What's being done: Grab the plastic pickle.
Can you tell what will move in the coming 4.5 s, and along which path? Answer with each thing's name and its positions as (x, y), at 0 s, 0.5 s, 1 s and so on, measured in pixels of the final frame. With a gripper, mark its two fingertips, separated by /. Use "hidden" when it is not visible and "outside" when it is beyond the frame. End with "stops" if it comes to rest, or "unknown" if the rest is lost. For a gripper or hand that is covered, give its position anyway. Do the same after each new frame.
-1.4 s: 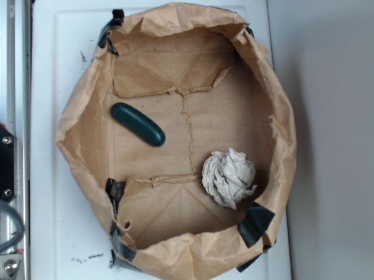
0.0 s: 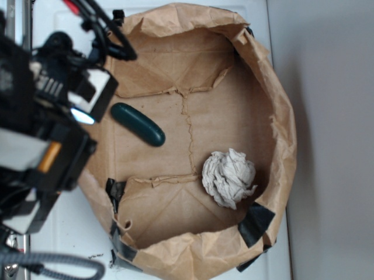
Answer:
dark green plastic pickle: (138, 124) (138, 124) hidden (138, 124) hidden hidden hidden (133, 131) hidden hidden
black robot gripper: (98, 96)/(40, 207) (97, 94)/(39, 206) (140, 79)/(98, 166) (167, 85)/(136, 143) (169, 102)/(140, 156) (170, 119)/(143, 169) (154, 111)/(127, 164) (138, 107)/(112, 159) (139, 112)/(118, 154) (143, 118)/(128, 148)

